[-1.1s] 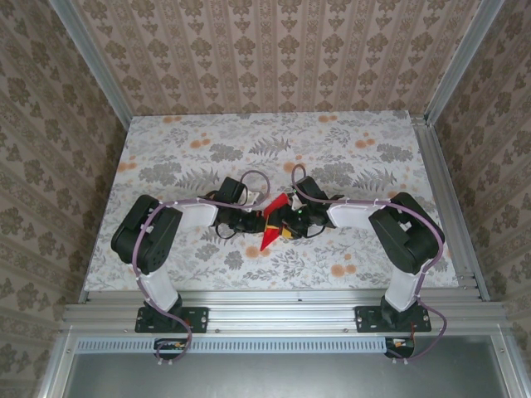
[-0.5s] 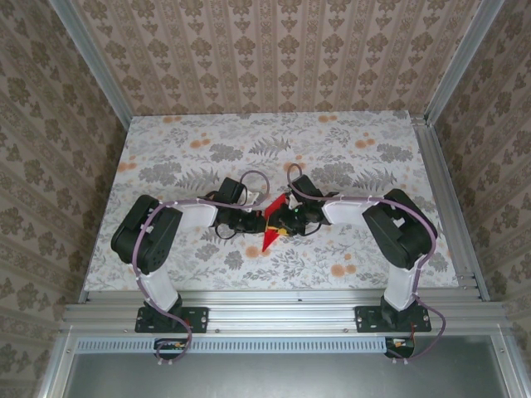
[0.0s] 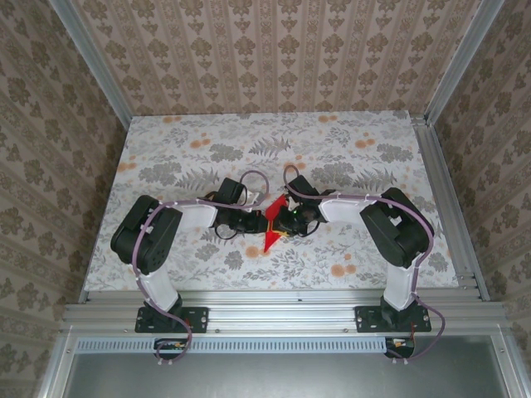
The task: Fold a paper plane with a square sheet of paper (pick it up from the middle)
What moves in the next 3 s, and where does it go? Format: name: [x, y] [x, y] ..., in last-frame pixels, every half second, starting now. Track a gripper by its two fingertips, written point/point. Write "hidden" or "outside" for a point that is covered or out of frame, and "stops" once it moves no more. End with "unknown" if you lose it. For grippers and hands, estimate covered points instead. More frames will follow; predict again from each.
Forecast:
red paper plane: [277, 219] [284, 216] [287, 216] [289, 217] stops
robot's left gripper: [267, 229]/[268, 229] [258, 218]/[265, 218] [234, 219]/[244, 219] [234, 220]/[244, 219] [223, 205]/[239, 206] [174, 194]/[202, 195] [161, 192]/[189, 192]
robot's right gripper: [273, 231]/[276, 232] [285, 227]/[286, 227] [291, 234]/[293, 233] [288, 234]/[294, 232] [287, 219]/[300, 216] [321, 195]/[347, 191] [355, 183]/[384, 184]

